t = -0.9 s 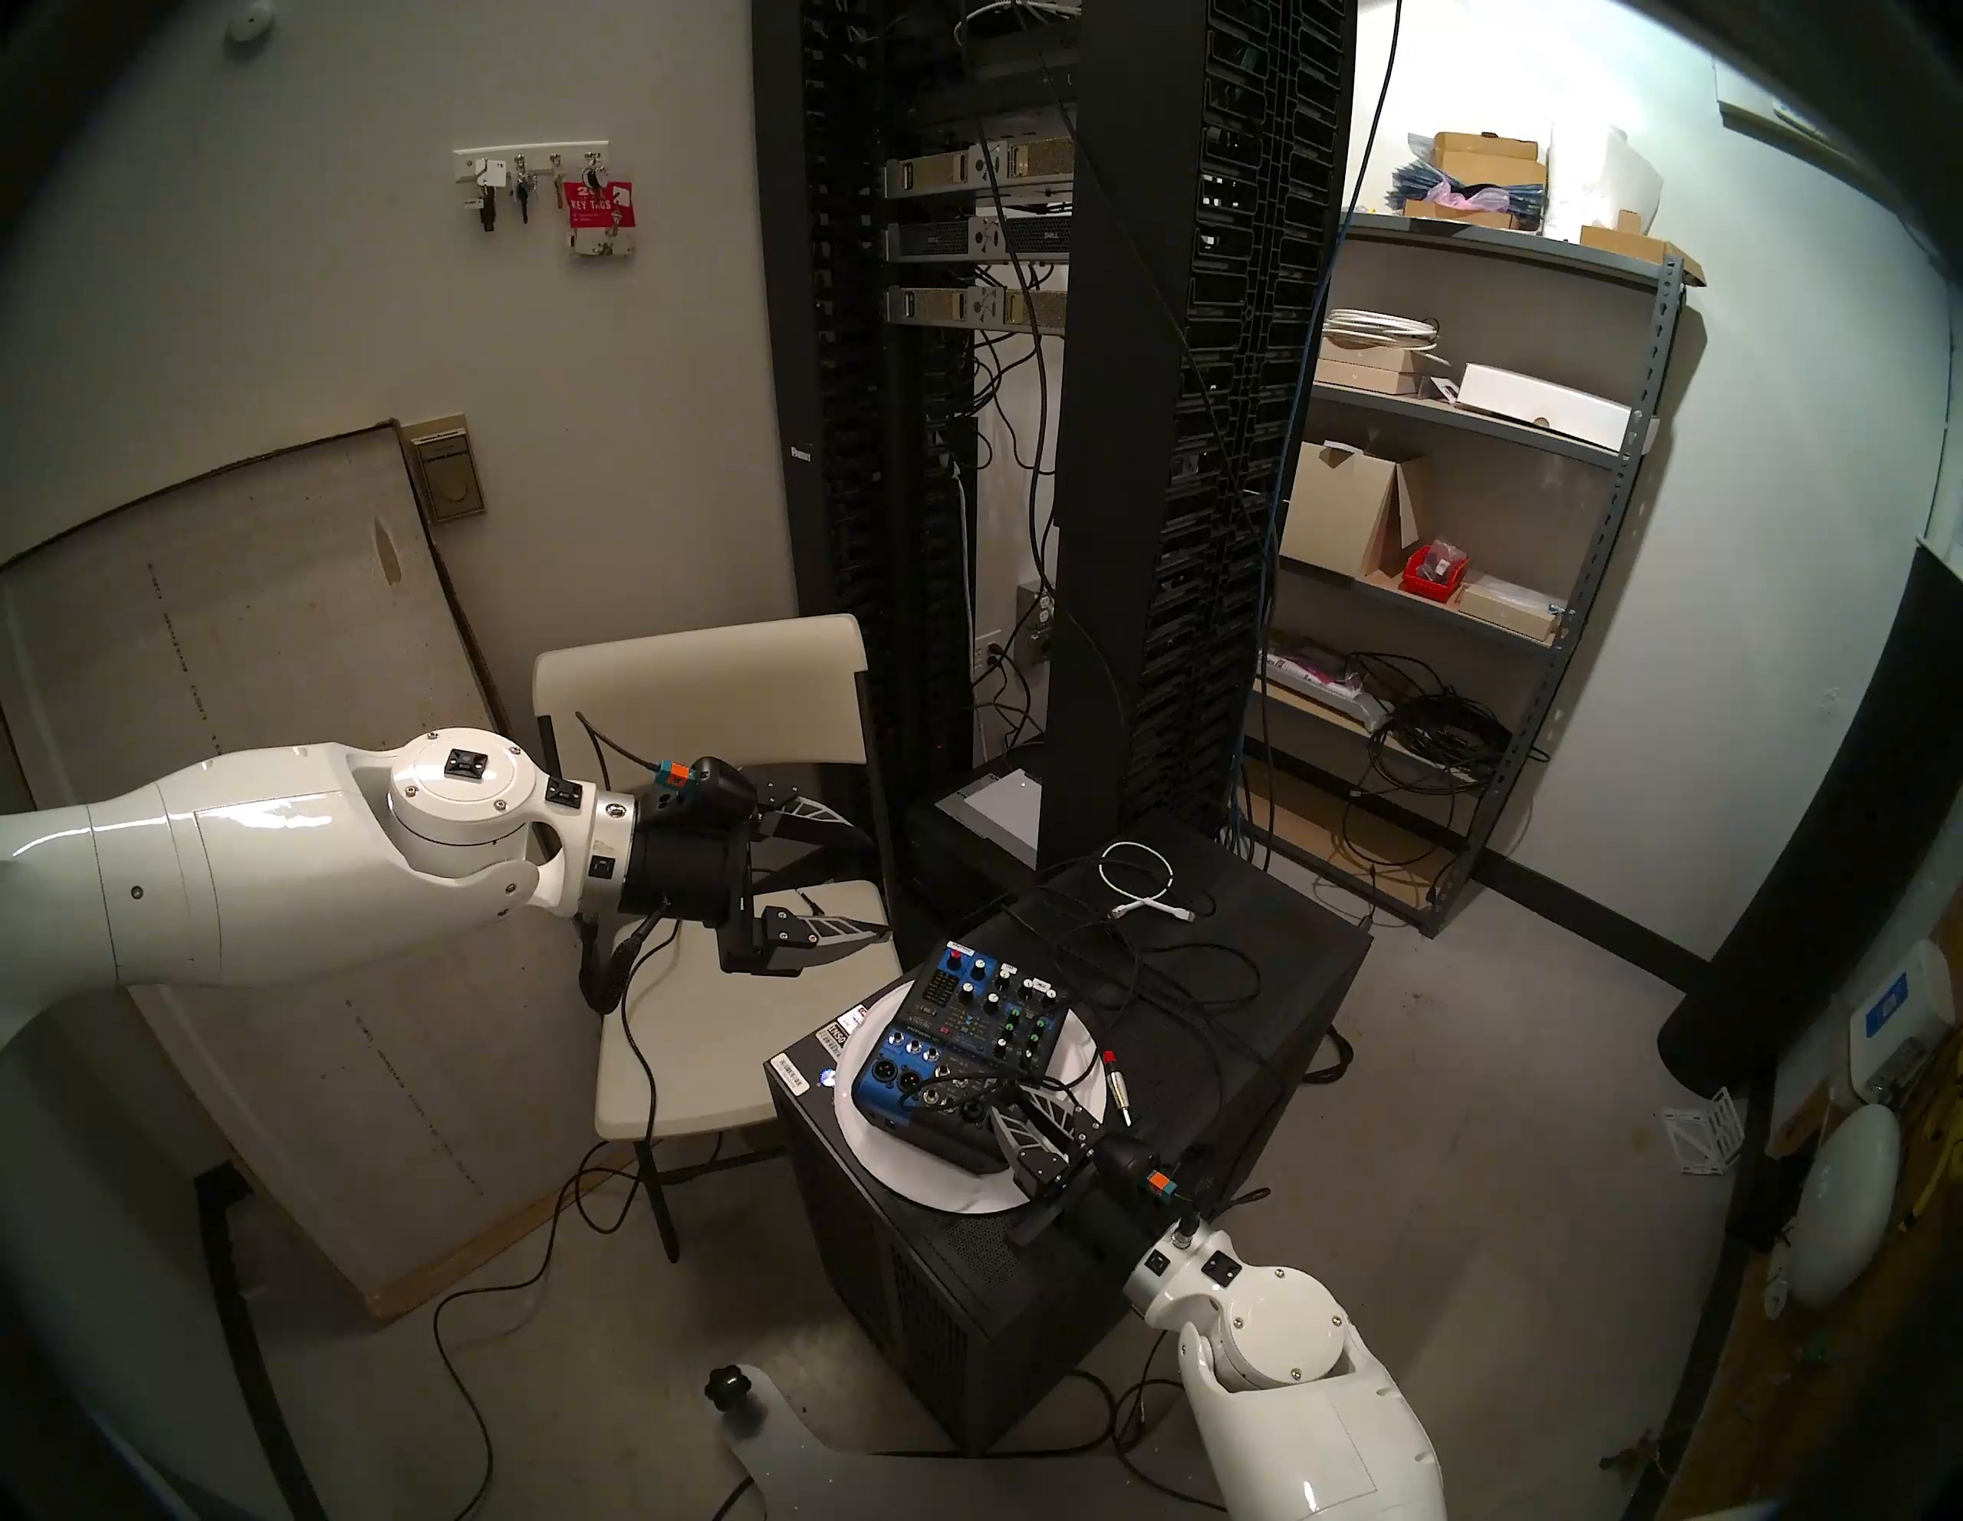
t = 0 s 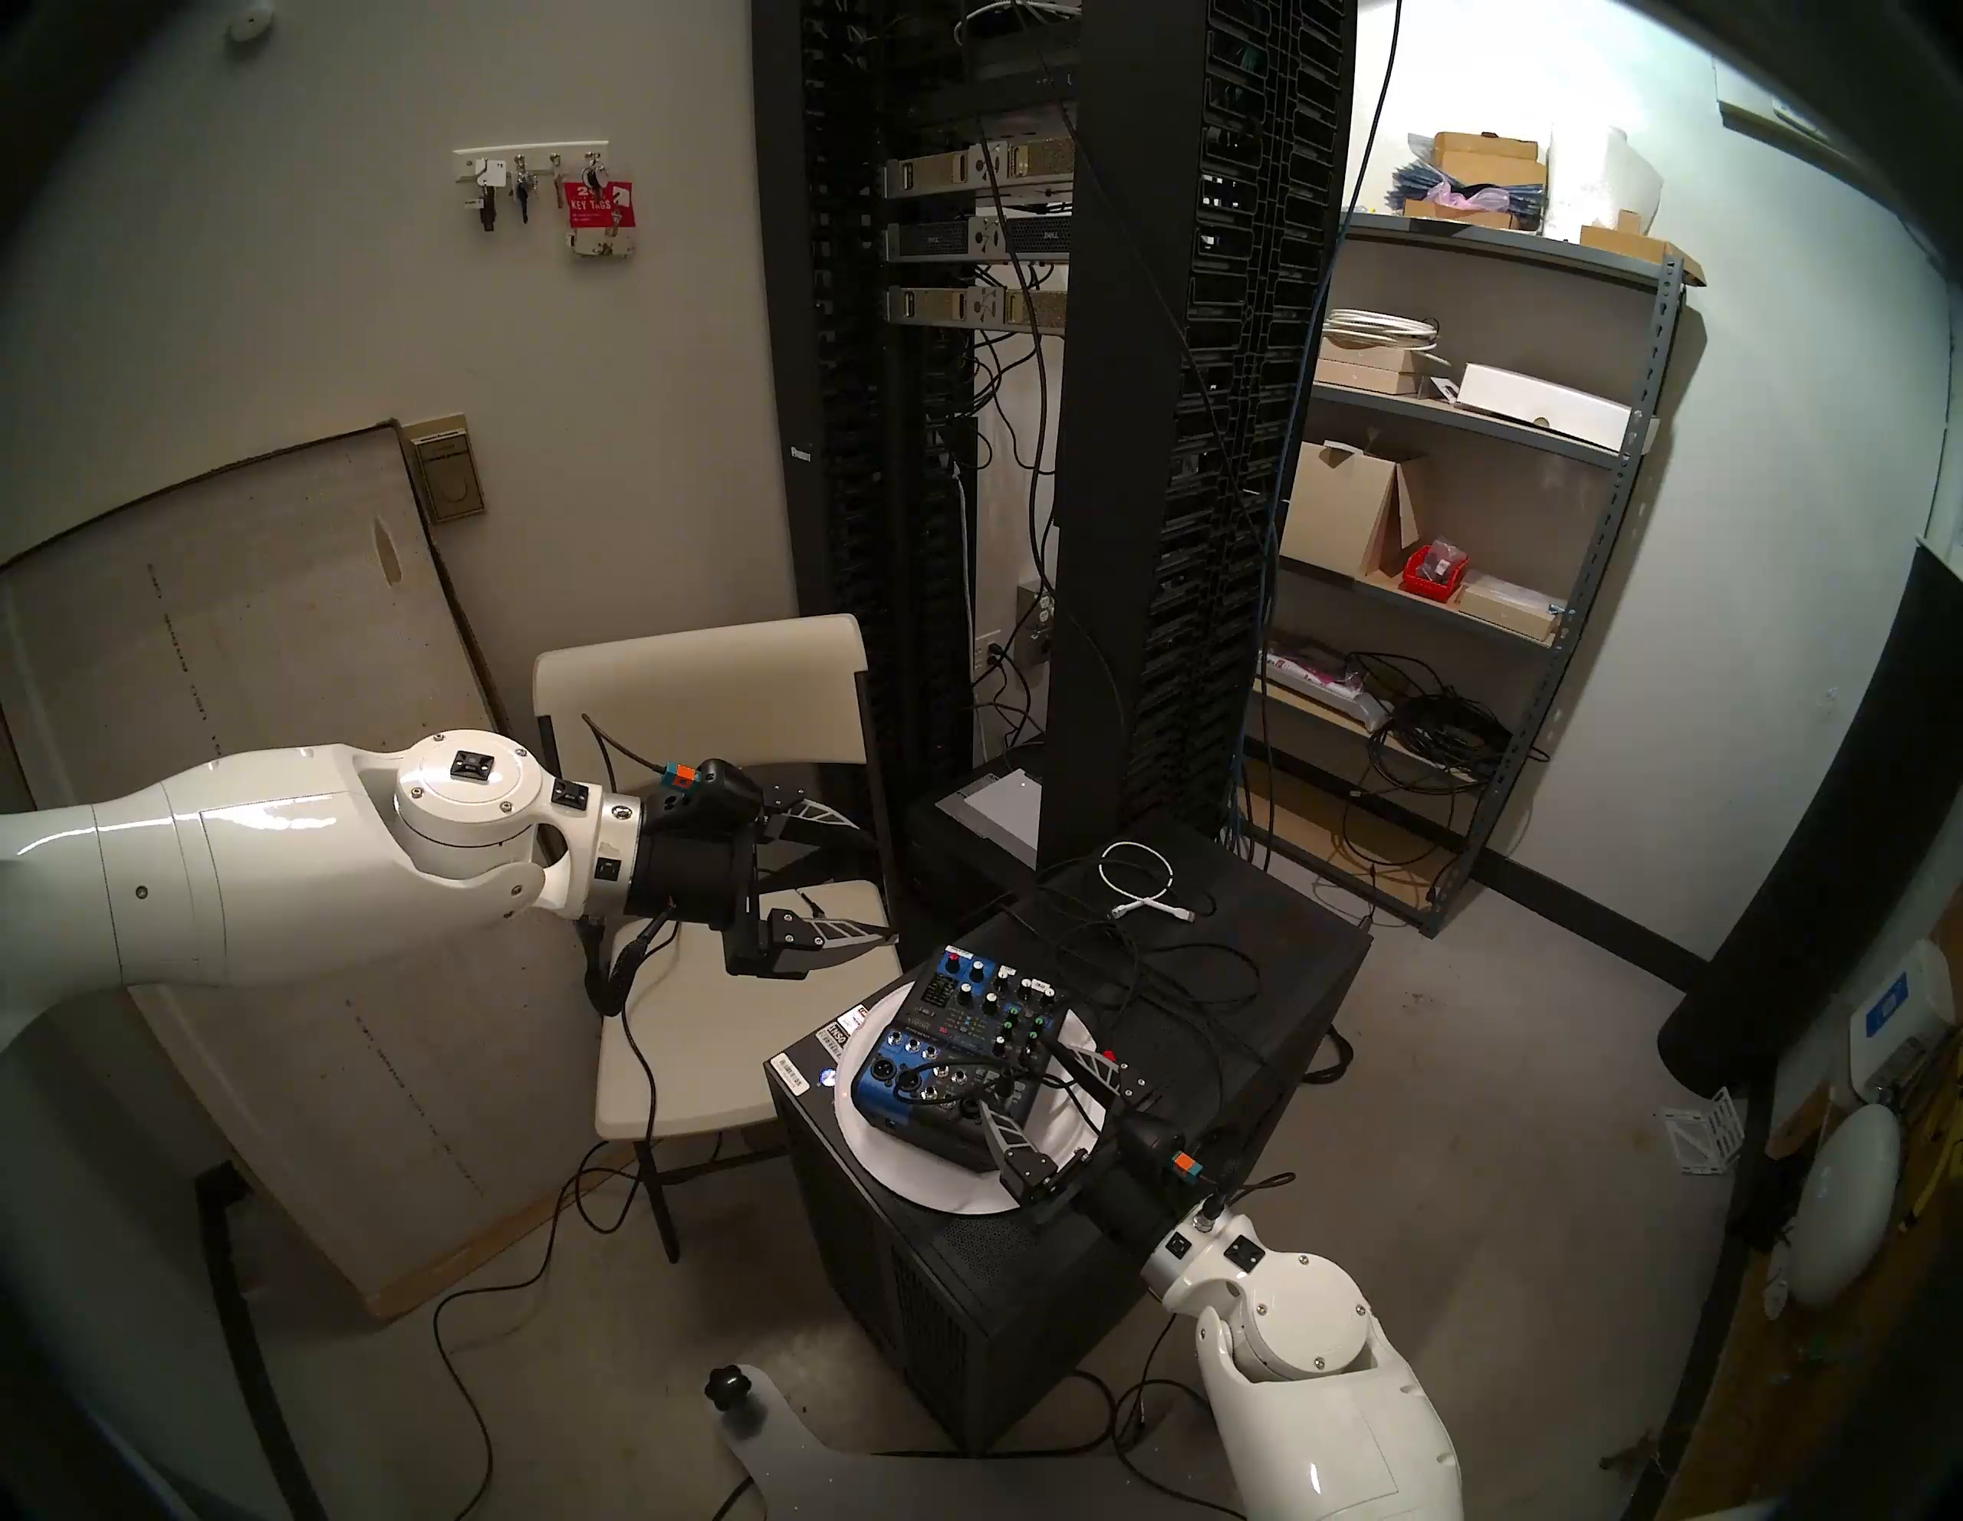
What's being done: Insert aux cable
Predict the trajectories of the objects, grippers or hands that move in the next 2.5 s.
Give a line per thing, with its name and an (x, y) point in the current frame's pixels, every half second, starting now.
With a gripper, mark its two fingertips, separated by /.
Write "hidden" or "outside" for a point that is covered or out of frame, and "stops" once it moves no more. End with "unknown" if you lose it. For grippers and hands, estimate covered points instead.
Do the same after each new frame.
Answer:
robot's right gripper: (1044, 1042)/(981, 1086) (1081, 1045)/(1019, 1088) (1133, 1020)/(1069, 1060) (1178, 978)/(1113, 1012) stops

